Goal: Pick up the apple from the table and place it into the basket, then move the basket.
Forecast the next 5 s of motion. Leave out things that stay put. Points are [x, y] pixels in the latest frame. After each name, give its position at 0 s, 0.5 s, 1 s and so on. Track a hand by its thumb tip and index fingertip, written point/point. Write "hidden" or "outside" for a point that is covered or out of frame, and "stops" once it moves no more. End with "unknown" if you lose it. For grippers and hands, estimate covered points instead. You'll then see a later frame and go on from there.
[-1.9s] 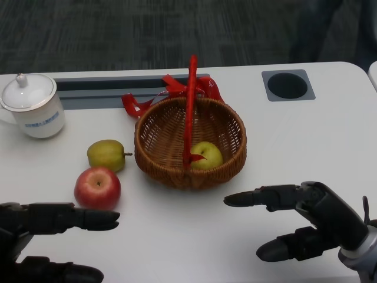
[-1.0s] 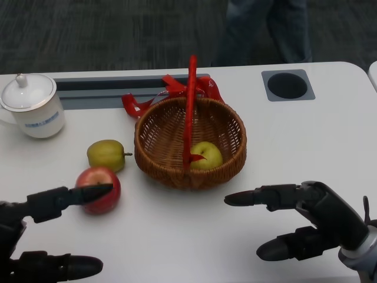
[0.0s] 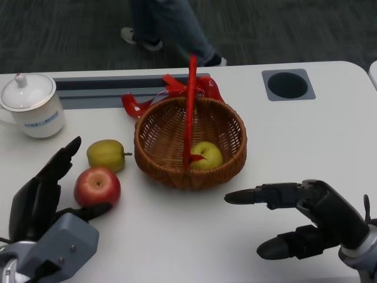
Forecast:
red apple: [98, 190] [97, 188] [97, 181] [101, 173] [105, 165] [122, 149] [145, 118] [150, 100] [161, 109] [173, 125] [171, 132]
left robot hand: [111, 205]/[80, 138] [123, 202]/[88, 145] [124, 192]/[83, 142] [128, 190]/[91, 131] [132, 189]/[100, 119] [147, 178]/[123, 103] [167, 146]/[149, 74] [170, 123]/[154, 61] [178, 133]/[168, 73] [184, 148]/[183, 88] [162, 159]/[158, 83]
right robot hand: [258, 252]/[226, 198] [258, 253]/[225, 199] [258, 255]/[225, 200] [258, 256]/[225, 201] [258, 256]/[224, 201] [258, 256]/[224, 201] [258, 256]/[224, 202] [257, 259]/[223, 204] [257, 259]/[223, 205] [256, 259]/[223, 204] [263, 241]/[230, 184]

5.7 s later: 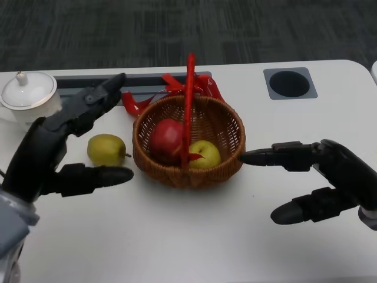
red apple: [168, 141] [168, 141] [167, 141] [166, 142] [165, 142] [167, 143] [180, 135] [201, 119] [224, 110] [279, 95] [300, 92]
wicker basket with red handle: [188, 137] [188, 137] [187, 137] [186, 138] [185, 139] [186, 139] [198, 133] [216, 122] [239, 112] [292, 94] [311, 93]
green apple: [204, 156] [203, 156] [203, 156] [200, 156] [197, 158] [200, 159] [210, 154] [222, 144] [242, 136] [291, 121] hidden
left robot hand: [133, 174]/[124, 75] [105, 202]/[109, 116] [98, 206]/[108, 129] [98, 206]/[108, 131] [101, 207]/[110, 133] [104, 208]/[112, 135] [103, 209]/[111, 136] [101, 212]/[109, 139] [102, 215]/[109, 142] [101, 225]/[108, 151] [102, 233]/[111, 159]
right robot hand: [272, 217]/[240, 157] [254, 202]/[215, 144] [235, 197]/[192, 144] [225, 199]/[186, 152] [215, 193]/[188, 158] [210, 194]/[190, 176] [216, 193]/[194, 182] [223, 181]/[203, 168] [234, 169]/[216, 156] [269, 146]/[254, 130] [280, 139]/[263, 118]

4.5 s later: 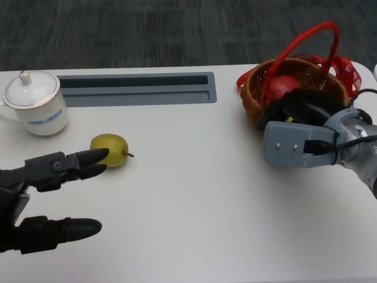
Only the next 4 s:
red apple: [283, 94] [302, 92] [317, 91] [320, 96] [320, 99] stops
wicker basket with red handle: [296, 93] [312, 93] [324, 93] [319, 98] [315, 101] stops
left robot hand: [101, 225]/[108, 152] [102, 234]/[111, 159] [104, 240]/[113, 165] [106, 236]/[115, 162] [107, 229]/[116, 156] [106, 229]/[115, 151] [105, 228]/[115, 146] [104, 227]/[113, 145] [103, 226]/[112, 144]
right robot hand: [271, 144]/[257, 128] [280, 138]/[264, 117] [284, 136]/[265, 105] [266, 149]/[245, 87] [253, 170]/[222, 88] [244, 202]/[208, 111] [236, 227]/[197, 131] [234, 227]/[199, 137] [235, 225]/[201, 139]

